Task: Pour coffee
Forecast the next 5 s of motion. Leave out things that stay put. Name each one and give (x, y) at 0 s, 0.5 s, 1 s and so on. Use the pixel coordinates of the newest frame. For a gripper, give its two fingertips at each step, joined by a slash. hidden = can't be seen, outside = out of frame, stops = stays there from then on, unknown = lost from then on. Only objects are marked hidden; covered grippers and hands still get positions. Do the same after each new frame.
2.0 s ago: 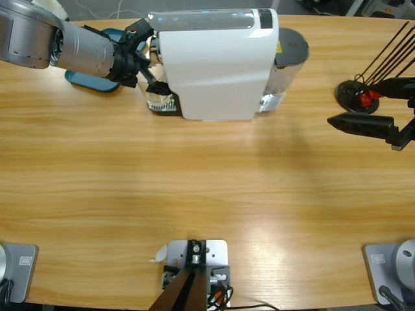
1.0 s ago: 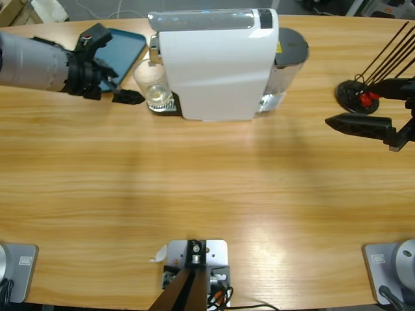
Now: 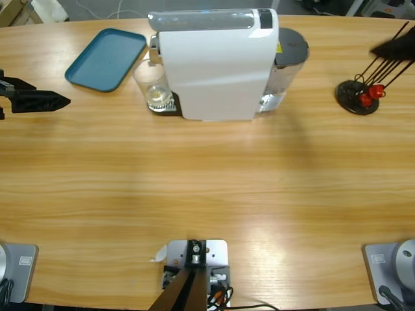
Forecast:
robot's left gripper: (18, 85)/(50, 100) (11, 82)/(44, 96) (5, 68)/(38, 83) (6, 68)/(39, 84) (6, 68)/(39, 84) (6, 68)/(39, 84) (6, 69)/(39, 84) (6, 69)/(39, 84) (6, 69)/(40, 84) (18, 74)/(51, 90) (37, 82)/(69, 101)
robot's right gripper: (404, 39)/(404, 39) outside outside outside outside (279, 1)/(279, 1) (278, 3)/(278, 3) (274, 7)/(274, 7) outside (322, 89)/(359, 56) (319, 139)/(350, 103)

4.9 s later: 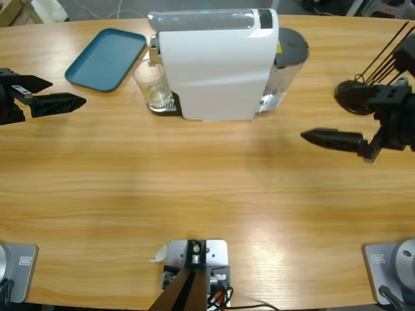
robot's left gripper: (35, 82)/(67, 101) (40, 84)/(71, 103) (41, 85)/(72, 104) (43, 85)/(74, 104) (46, 87)/(77, 106) (47, 88)/(78, 107) (58, 90)/(85, 117) (60, 93)/(85, 124) (59, 90)/(85, 120) (55, 87)/(84, 116) (56, 88)/(84, 117)
robot's right gripper: (321, 135)/(352, 98) (317, 145)/(347, 109) stops

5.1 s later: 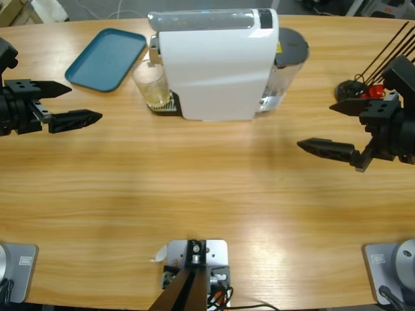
clear glass cup: (153, 84) (153, 84) (153, 84) (153, 84) (153, 84) (153, 84) (153, 84) (153, 84) (154, 85) (154, 84) (135, 77)
robot's left gripper: (56, 88)/(84, 117) (56, 88)/(84, 116) (56, 88)/(84, 115) (82, 68)/(111, 96) (108, 70)/(135, 93) (122, 69)/(146, 89) (130, 76)/(152, 95) (134, 73)/(155, 91) (142, 78)/(156, 90) (143, 77)/(155, 87) (129, 73)/(143, 84)
robot's right gripper: (316, 144)/(346, 109) (316, 145)/(346, 109) (313, 145)/(343, 111) (311, 144)/(341, 110) (309, 143)/(339, 110) stops

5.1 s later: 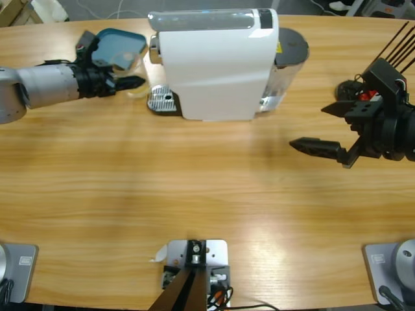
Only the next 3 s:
clear glass cup: (130, 75) (83, 51) (83, 53) (89, 60) stops
robot's left gripper: (119, 69)/(135, 79) (71, 47)/(90, 53) (71, 53)/(90, 58) (73, 56)/(100, 63) (74, 57)/(102, 65) (9, 19)/(45, 31) (32, 94)/(56, 127)

